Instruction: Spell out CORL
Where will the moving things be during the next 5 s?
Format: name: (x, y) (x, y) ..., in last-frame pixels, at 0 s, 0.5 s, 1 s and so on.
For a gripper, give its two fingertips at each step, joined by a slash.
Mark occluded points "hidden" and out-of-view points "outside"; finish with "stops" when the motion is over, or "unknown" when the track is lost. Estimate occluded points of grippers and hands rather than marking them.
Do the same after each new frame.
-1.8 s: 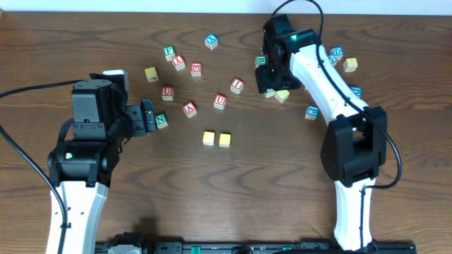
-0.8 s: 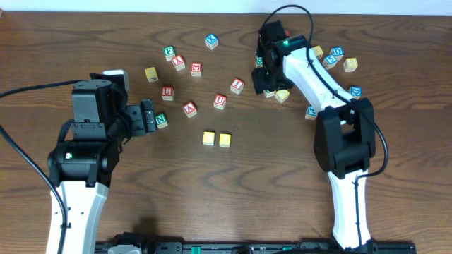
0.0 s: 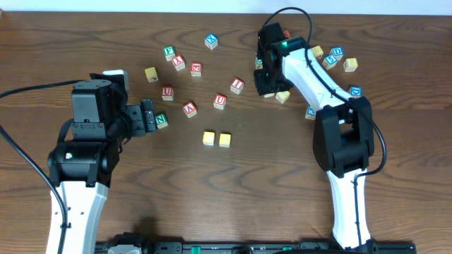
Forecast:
green R block: (269, 90) (269, 90) (268, 90) (267, 90) (268, 92) (265, 94) (249, 94) hidden hidden hidden hidden
robot's right gripper: (261, 91)/(274, 89) (262, 91)/(274, 90) (263, 92)/(273, 91) (264, 90)/(272, 89) (265, 91)/(271, 90) (265, 90)/(271, 89) (241, 100)/(247, 98) (253, 116)/(259, 114) (251, 149)/(257, 149) (252, 151)/(258, 152) (247, 148)/(253, 149)

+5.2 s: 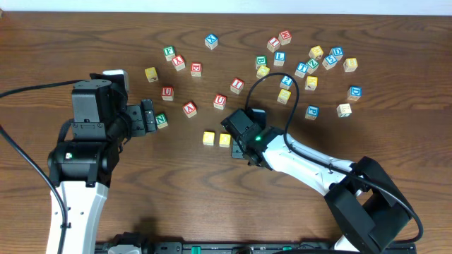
robot's right gripper: (244, 145)/(250, 146) (240, 142)/(246, 142) (237, 139)/(243, 139) (237, 139)/(243, 138) (238, 140)/(244, 140) stops

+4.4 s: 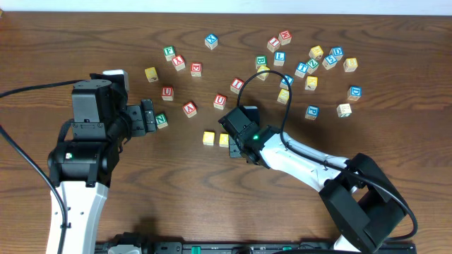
robot's right gripper: (241, 143)/(247, 142) (238, 141)/(246, 141) (237, 142)/(248, 141) (235, 139)/(247, 138) (233, 125)/(251, 123) (267, 62)/(294, 63) (281, 53)/(311, 56) (268, 50)/(294, 50) (281, 50)/(307, 51) (276, 53)/(300, 55) (276, 55)/(296, 57)

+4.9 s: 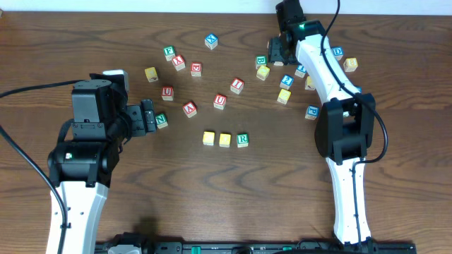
robot's right gripper: (276, 55)/(297, 57) (270, 60)/(289, 62) (272, 58)/(287, 59) (276, 58)/(284, 59) (278, 58)/(284, 59) (282, 59)/(288, 59) (278, 60)/(284, 60) (288, 54)/(295, 54) (267, 110)/(273, 110) (264, 125)/(271, 125) (265, 129)/(272, 129)

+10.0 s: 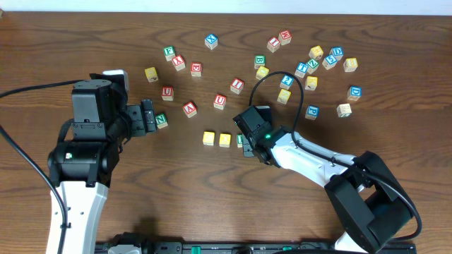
robot's right gripper: (253, 142)/(264, 141) (251, 140)/(262, 139) (251, 137)/(262, 136) (252, 132)/(264, 131) (270, 130)/(270, 130) (270, 137)/(270, 137) (271, 138)/(271, 138) (269, 137)/(269, 137) (260, 139)/(260, 139) (258, 140)/(258, 140) (256, 140)/(256, 140)

